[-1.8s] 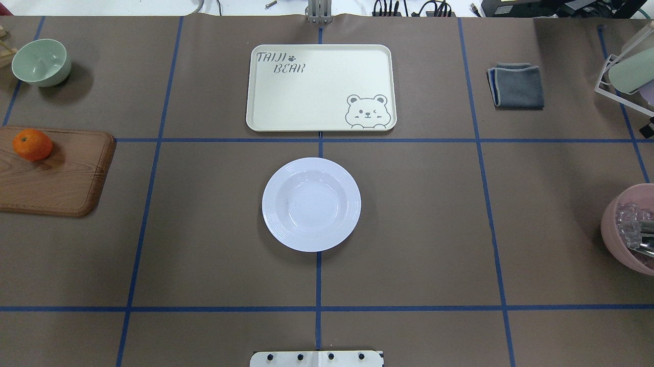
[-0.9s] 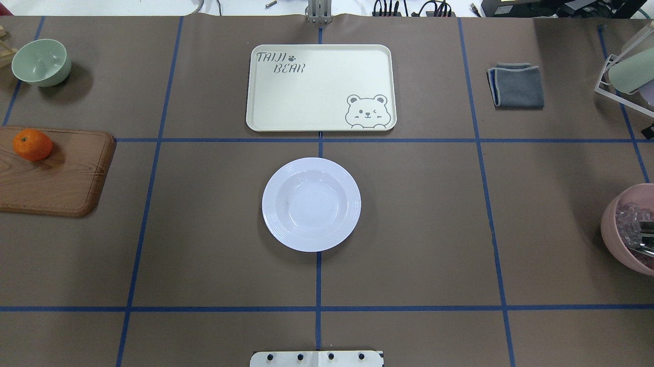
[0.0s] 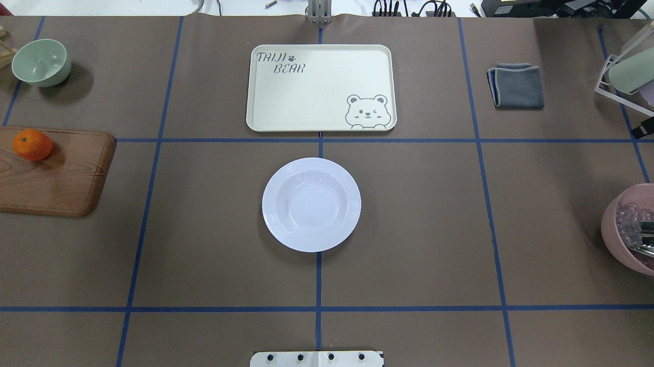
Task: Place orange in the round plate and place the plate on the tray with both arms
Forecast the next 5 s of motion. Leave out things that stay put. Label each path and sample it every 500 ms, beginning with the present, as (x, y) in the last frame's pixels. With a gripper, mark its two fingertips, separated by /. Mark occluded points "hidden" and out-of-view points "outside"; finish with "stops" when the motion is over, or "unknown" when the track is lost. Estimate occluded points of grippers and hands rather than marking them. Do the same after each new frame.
orange: (33, 145) (33, 145) (33, 145) (36, 144) (55, 138) (74, 131) (99, 127) (226, 160) (291, 184) (309, 203) (311, 206)
robot's left gripper: outside outside/(23, 124) outside/(32, 130) (11, 136)/(47, 139) (15, 144)/(50, 148) (28, 141)/(55, 144) (91, 131)/(120, 129) (216, 165)/(245, 158) (285, 188)/(314, 182) (295, 206)/(324, 202) (295, 209)/(324, 204)
robot's right gripper: (635, 134)/outside (630, 134)/outside (622, 138)/(653, 125) (613, 143)/(644, 130) (607, 144)/(638, 131) (603, 144)/(634, 131) (601, 142)/(633, 129) (592, 137)/(624, 125) (563, 139)/(595, 130) (528, 129)/(561, 124) (477, 129)/(511, 129)

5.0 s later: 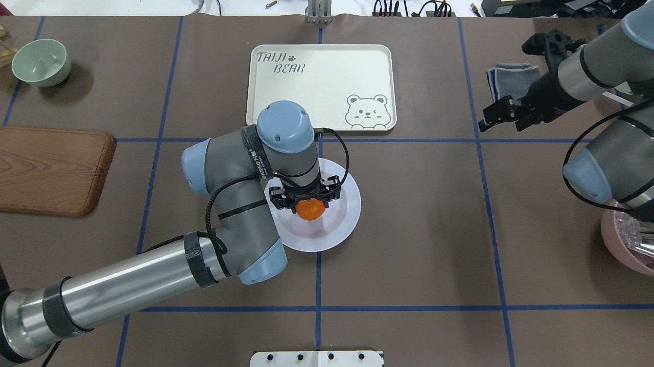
orange: (311, 206) (313, 207) (314, 207) (314, 207) (314, 207) (314, 207) (307, 204) (300, 198) (296, 175) (296, 144) (311, 100)
white round plate: (312, 204) (312, 204) (312, 204) (312, 204) (312, 204) (311, 204) (305, 202) (299, 196) (302, 178) (308, 152) (318, 110)
robot's left gripper: (295, 209)/(324, 204) (292, 203)/(329, 196) (264, 169)/(303, 159) (208, 149)/(248, 135) (203, 149)/(242, 134) (200, 150)/(240, 134) (199, 149)/(239, 133) (198, 147)/(237, 132) (187, 144)/(227, 127) (171, 137)/(211, 121) (149, 124)/(189, 107)
robot's right gripper: (480, 128)/(515, 127) (422, 152)/(458, 156) (373, 176)/(407, 186) (346, 183)/(373, 201) (339, 198)/(363, 216) (335, 207)/(353, 220) (336, 213)/(343, 218) (331, 206)/(334, 208) (332, 192)/(332, 193) (337, 164)/(338, 165) (340, 127)/(340, 128)

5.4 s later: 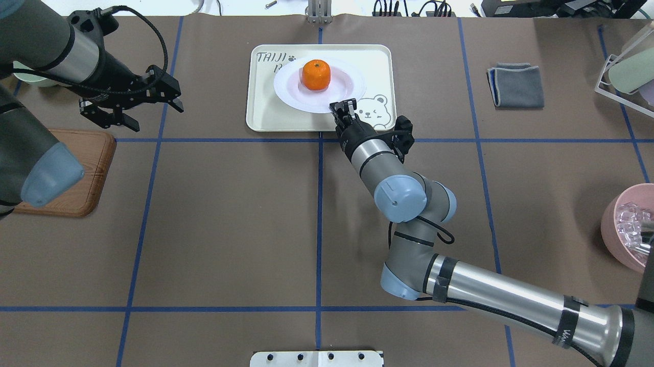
robot's left gripper: (140, 126)/(181, 109) (139, 126)/(180, 109) (139, 126)/(180, 109) (139, 126)/(180, 109) (138, 126)/(179, 109) (106, 122)/(147, 112) (13, 115)/(56, 119) outside outside outside outside
robot's right gripper: (333, 105)/(333, 107) (328, 95)/(328, 97) (326, 93)/(326, 101) (326, 99)/(326, 131) (362, 100)/(368, 134) (438, 89)/(455, 119) (551, 59)/(580, 78) (630, 71)/outside outside outside outside

